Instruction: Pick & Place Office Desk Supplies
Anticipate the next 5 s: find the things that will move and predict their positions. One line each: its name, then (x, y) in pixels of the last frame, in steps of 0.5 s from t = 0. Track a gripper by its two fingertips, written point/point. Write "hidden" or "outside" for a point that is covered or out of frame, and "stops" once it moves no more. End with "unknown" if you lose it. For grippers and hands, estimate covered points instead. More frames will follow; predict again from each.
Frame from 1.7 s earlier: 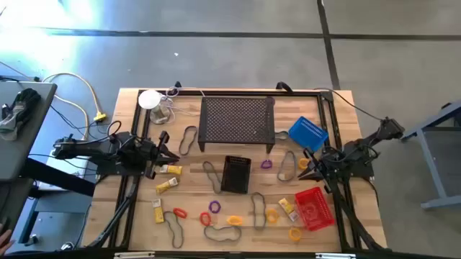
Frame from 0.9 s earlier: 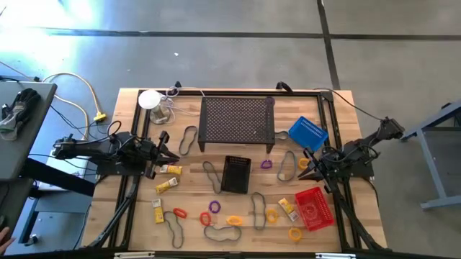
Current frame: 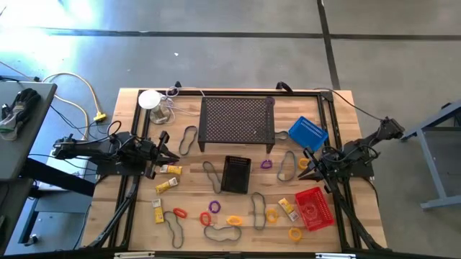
robot's right gripper: (298, 179)/(297, 178) (298, 179)/(297, 178) (298, 179)/(297, 178) (298, 179)/(297, 178) (298, 179)/(297, 178) (298, 179)/(297, 178) (297, 175)/(297, 174) (297, 167)/(297, 166) (280, 167)/(280, 165) (275, 179)/(274, 171) (270, 174)/(270, 166)

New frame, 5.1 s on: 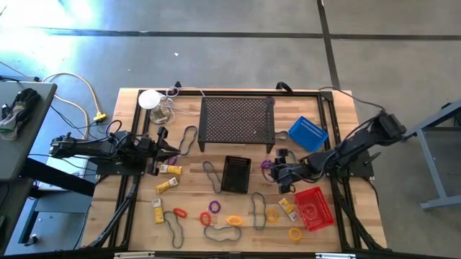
purple hair tie: (267, 164) (267, 164) (267, 164) (269, 171) (271, 177) hidden hidden hidden hidden hidden (305, 140)
robot's right gripper: (268, 174)/(268, 167) (265, 172)/(266, 164) (266, 169)/(267, 165) (267, 171)/(267, 170) (277, 175)/(277, 175) (304, 147)/(304, 147) (312, 134)/(313, 134) (307, 134)/(309, 134) (301, 134)/(311, 128) (287, 167)/(293, 158) (279, 186)/(281, 174)

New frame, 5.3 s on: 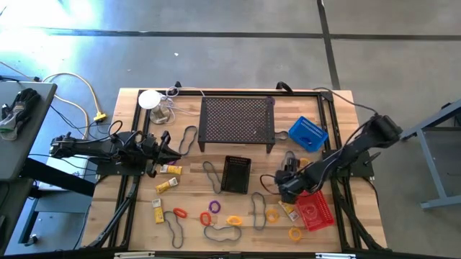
grey elastic band: (287, 166) (287, 166) (287, 167) (288, 174) (291, 195) (299, 208) hidden hidden (310, 210) hidden hidden
robot's left gripper: (182, 158)/(181, 159) (182, 158)/(181, 159) (182, 158)/(181, 159) (182, 158)/(181, 159) (182, 158)/(181, 159) (182, 158)/(181, 159) (178, 160)/(178, 162) (188, 175)/(187, 176) (201, 186)/(200, 188) (203, 185)/(202, 187) (201, 190)/(200, 192)
robot's right gripper: (280, 186)/(282, 175) (280, 183)/(284, 173) (280, 177)/(280, 177) (281, 176)/(281, 176) (288, 192)/(288, 192) (312, 209)/(312, 209) (317, 210)/(317, 210) (319, 211)/(319, 211) (315, 208)/(315, 207) (309, 205)/(311, 202) (308, 207)/(312, 200)

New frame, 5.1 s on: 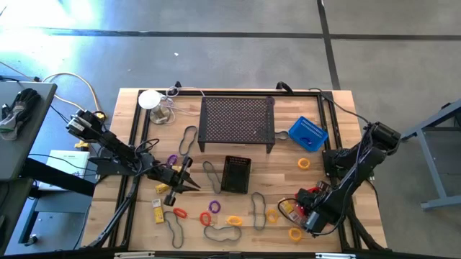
robot's left gripper: (201, 190)/(200, 192) (201, 190)/(200, 191) (204, 184)/(204, 185) (207, 185)/(206, 188) (209, 182)/(207, 190) (206, 192)/(203, 200) stops
robot's right gripper: (308, 207)/(311, 199) (310, 209)/(312, 203) (313, 205)/(316, 197) (313, 204)/(314, 198) (301, 200)/(302, 195) (278, 205)/(279, 196) (275, 209)/(274, 196) (273, 210)/(271, 198) (272, 216)/(271, 204) (275, 213)/(273, 201) (278, 206)/(277, 197)

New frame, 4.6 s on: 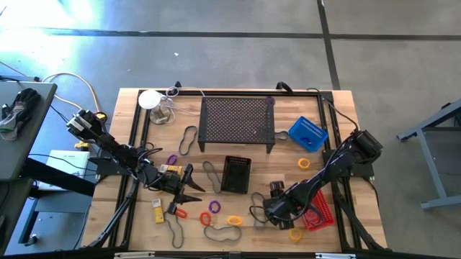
robot's right gripper: (275, 212)/(273, 201) (277, 207)/(275, 197) (275, 200)/(274, 195) (276, 193)/(276, 192) (276, 190)/(276, 190) (278, 181)/(278, 181) (289, 168)/(289, 168) (300, 147)/(300, 147) (313, 131)/(313, 130) (312, 133)/(312, 133) (309, 131)/(315, 129)

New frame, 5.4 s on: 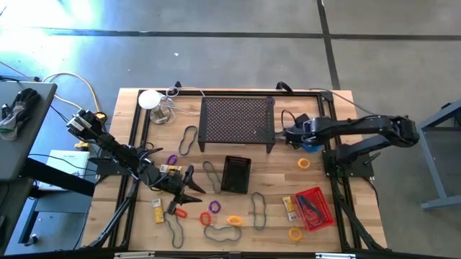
yellow glue tube: (166, 186) hidden hidden (166, 186) (166, 186) hidden hidden hidden (212, 184) (222, 179) (228, 175)
robot's left gripper: (205, 195)/(202, 203) (204, 198)/(202, 205) (182, 188)/(183, 195) (169, 181)/(173, 186) (164, 183)/(169, 188) (161, 187)/(165, 192) (162, 190)/(165, 195) (167, 197)/(167, 199) (214, 192)/(214, 195) (229, 181)/(230, 183) (231, 178)/(231, 180)
robot's right gripper: (306, 130)/(311, 127) (284, 137)/(288, 133) (266, 185)/(267, 178) (262, 207)/(262, 200) (263, 217)/(261, 209) (264, 220)/(262, 213) (264, 220)/(262, 213) (265, 223)/(263, 216) stops

